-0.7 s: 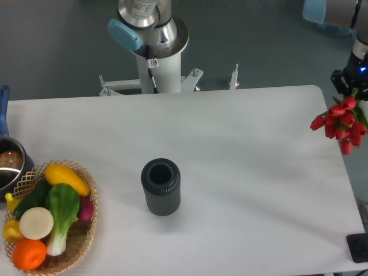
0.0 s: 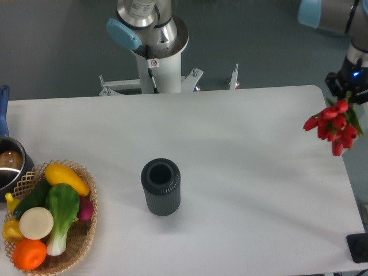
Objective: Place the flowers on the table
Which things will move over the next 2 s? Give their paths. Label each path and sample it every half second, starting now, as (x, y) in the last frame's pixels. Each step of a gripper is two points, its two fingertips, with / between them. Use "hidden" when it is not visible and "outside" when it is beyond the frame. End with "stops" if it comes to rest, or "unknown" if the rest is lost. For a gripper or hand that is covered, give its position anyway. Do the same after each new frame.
red tulip bouquet: (336, 123) (309, 143) (284, 165) (262, 180) (242, 188)
gripper: (345, 106)/(343, 106) (317, 127)/(315, 126) (292, 149)/(290, 148) (270, 165)/(265, 164) (273, 172)/(242, 159)

